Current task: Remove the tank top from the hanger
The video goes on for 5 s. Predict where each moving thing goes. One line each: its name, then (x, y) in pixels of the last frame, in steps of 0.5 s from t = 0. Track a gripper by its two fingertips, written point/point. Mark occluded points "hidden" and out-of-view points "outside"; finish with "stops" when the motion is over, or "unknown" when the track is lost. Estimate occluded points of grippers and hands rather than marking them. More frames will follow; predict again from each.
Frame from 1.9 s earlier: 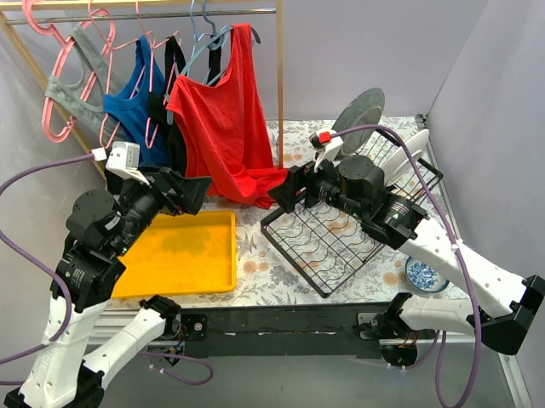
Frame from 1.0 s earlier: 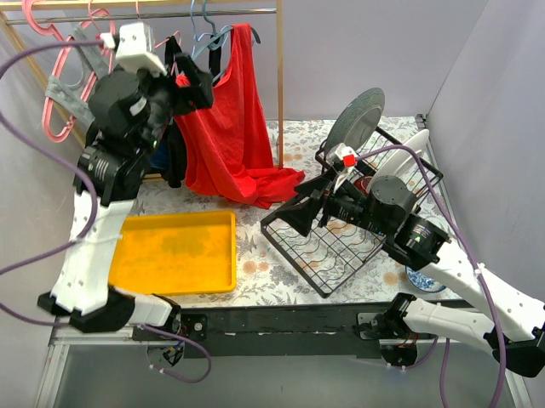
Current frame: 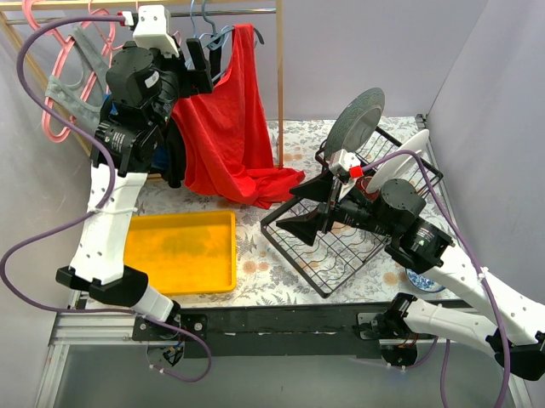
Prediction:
red tank top: (232, 136) (235, 136) (238, 136) (242, 133) (241, 123) (231, 139) (232, 163) (236, 172) (240, 182) (244, 176) (247, 166)
teal plastic hanger: (215, 56) (218, 56) (220, 56) (222, 53) (222, 46) (211, 66) (213, 108) (220, 127) (227, 145) (238, 135) (250, 118)
robot's left gripper: (173, 63)/(207, 61) (193, 69)/(211, 69) (203, 71)/(213, 71) (213, 65)/(214, 65) (210, 58)/(212, 58) (196, 79)/(198, 79) (193, 127)/(195, 127) (203, 154)/(204, 155) (205, 159)/(206, 160) (178, 158)/(202, 168) (156, 165)/(183, 171)
robot's right gripper: (276, 221)/(288, 191) (276, 221)/(289, 191) (280, 220)/(293, 190) (280, 216)/(295, 188) (281, 211)/(297, 185) (270, 184)/(289, 165) (242, 133)/(261, 121) (207, 107)/(225, 88) (214, 112)/(215, 112) (233, 98)/(234, 97) (247, 83)/(248, 82)

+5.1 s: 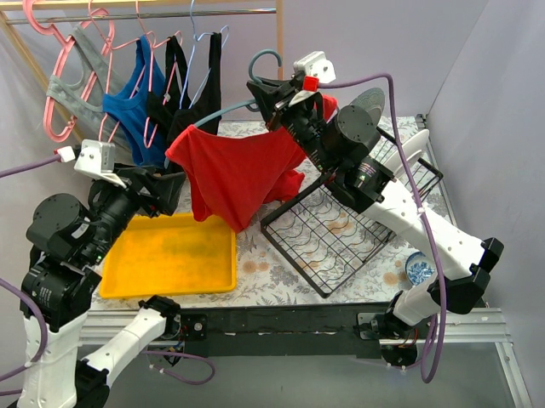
red tank top: (247, 165) (249, 161) (251, 158) (252, 168) (250, 172) (247, 171) (244, 181) (223, 191) (153, 190) (119, 191) (107, 196)
teal plastic hanger: (253, 116) (257, 110) (266, 109) (281, 115) (296, 115) (285, 105) (274, 97) (277, 103) (287, 116) stops
robot's left gripper: (157, 165)/(183, 169) (177, 162)/(200, 166) (202, 155)/(202, 155) (187, 155)/(187, 155) (161, 151)/(161, 151) (143, 147)/(143, 147) (164, 154)/(164, 154) (142, 123)/(142, 123) (34, 89)/(34, 89) outside outside
robot's right gripper: (250, 80)/(252, 79) (257, 75)/(259, 75) (270, 75)/(271, 74) (288, 85)/(290, 84) (312, 81)/(314, 80) (318, 60)/(320, 59) (312, 57)/(312, 57) (314, 67)/(315, 67) (337, 83)/(337, 83) stops

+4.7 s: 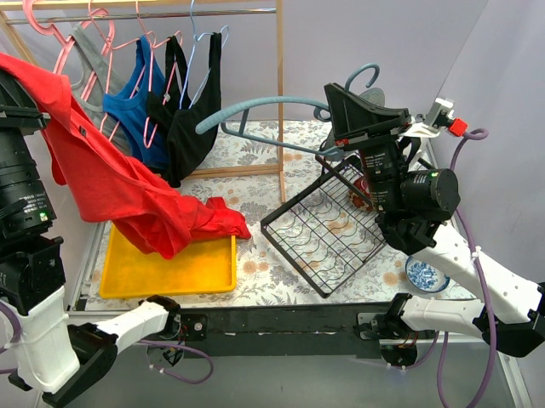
red tank top: (115, 181) (102, 206) (149, 207) (157, 222) (165, 237) (171, 246) stops
teal plastic hanger: (286, 117) (288, 118) (288, 127) (285, 132) (281, 138) (267, 150) (243, 177) (231, 180) (223, 164) (218, 145) (218, 105)
robot's left gripper: outside outside (72, 68)/(72, 68) (138, 155)/(138, 155) (73, 198)/(75, 194) (92, 206)/(116, 181) (138, 159)/(172, 161) (189, 162)/(211, 172) (198, 167)/(210, 173) (200, 153)/(202, 154) (200, 120)/(202, 121)
robot's right gripper: (331, 83)/(332, 83) (333, 84)/(334, 84) (331, 92)/(332, 92) (327, 102)/(328, 102) (320, 103)/(321, 103) (308, 108)/(309, 108) (249, 142)/(250, 141) (232, 140)/(232, 139) (234, 127)/(235, 126) (228, 136)/(254, 110) (297, 112)/(328, 87)

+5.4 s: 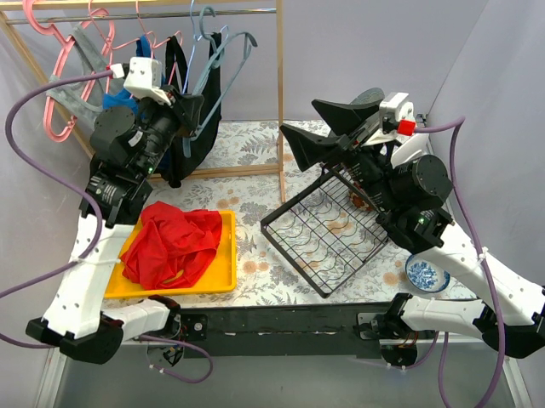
red tank top: (171, 246) (171, 246) (171, 246) (171, 246) (171, 246) (171, 246) (168, 252) (163, 263) (146, 270) (127, 277) (151, 264)
teal plastic hanger: (215, 77) (230, 54) (233, 54) (235, 57) stops
robot's left gripper: (199, 94)/(200, 94) (216, 67)/(218, 67) (205, 70)/(232, 72) (101, 105)/(136, 108) (29, 157)/(55, 164) (24, 161)/(50, 167) (23, 162)/(48, 167) (18, 170)/(43, 175) (9, 172)/(34, 178) outside outside/(18, 186)
robot's right gripper: (283, 123)/(312, 101) (281, 139)/(307, 115) (266, 151)/(288, 132) (210, 194)/(229, 185) (176, 238)/(198, 224) (165, 240)/(186, 227) (175, 253)/(175, 253) (154, 274)/(154, 274) (116, 264)/(116, 263) (106, 233)/(106, 233) (163, 218)/(163, 218)

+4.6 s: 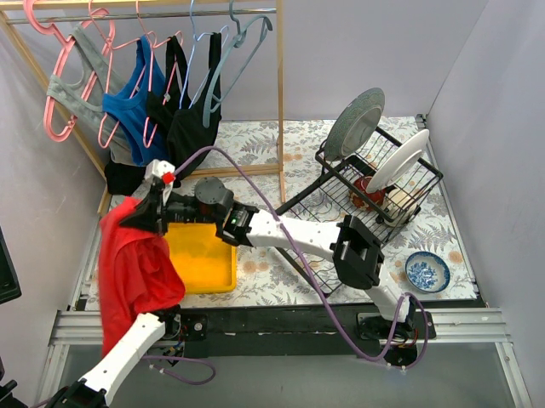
red tank top: (135, 272) (155, 262) (167, 256) (170, 256) (171, 256) (168, 257) (164, 257) (166, 253) (169, 248) (175, 251) (177, 252)
robot's left gripper: outside (3, 171)/(29, 181) (21, 163)/(51, 167) (36, 150)/(70, 149) (34, 139)/(64, 142) (11, 160)/(39, 168) (16, 162)/(45, 167) (6, 171)/(34, 176) (17, 166)/(47, 170) (22, 164)/(52, 167) (39, 158)/(70, 157)
robot's right gripper: (120, 220)/(121, 220) (164, 225)/(164, 225) (166, 260)/(166, 259) (167, 268)/(176, 249) (145, 271)/(144, 248) (148, 298)/(144, 275) (142, 287)/(142, 286) (151, 274)/(151, 274) (158, 260)/(158, 260) (153, 262)/(167, 245) (166, 243)/(180, 228)

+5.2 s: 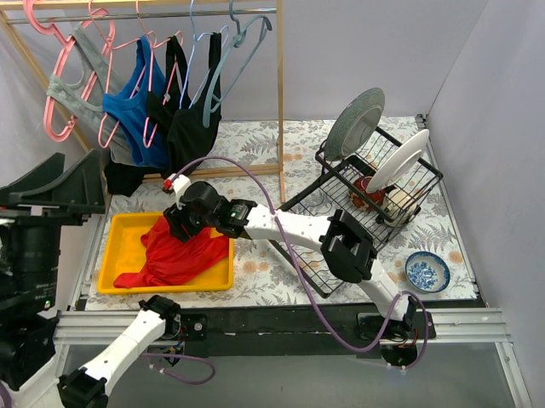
black tank top: (195, 122) (195, 122) (195, 122) (195, 122) (195, 122) (195, 122) (194, 121) (183, 110) (182, 110) (182, 114) (182, 117)
light blue wire hanger: (201, 58) (201, 58) (201, 58) (201, 58) (201, 58) (201, 58) (200, 57) (184, 46) (185, 45) (181, 49) (176, 57)
robot's left gripper: (62, 148)/(95, 143) (78, 143)/(113, 136) (95, 134)/(132, 121) (139, 105)/(175, 94) (161, 82)/(186, 75) (181, 77)/(193, 76) (194, 78)/(198, 78) (191, 61)/(191, 61) (195, 61)/(195, 61) (187, 67)/(187, 67) (184, 81)/(184, 81)
robot's right gripper: (171, 233)/(184, 220) (187, 252)/(196, 241) (189, 240)/(207, 221) (207, 247)/(224, 222) (217, 253)/(231, 226) (219, 253)/(234, 226) (219, 252)/(234, 225) (220, 251)/(235, 224) (220, 250)/(235, 222) (214, 237)/(230, 207) (194, 219)/(211, 184)

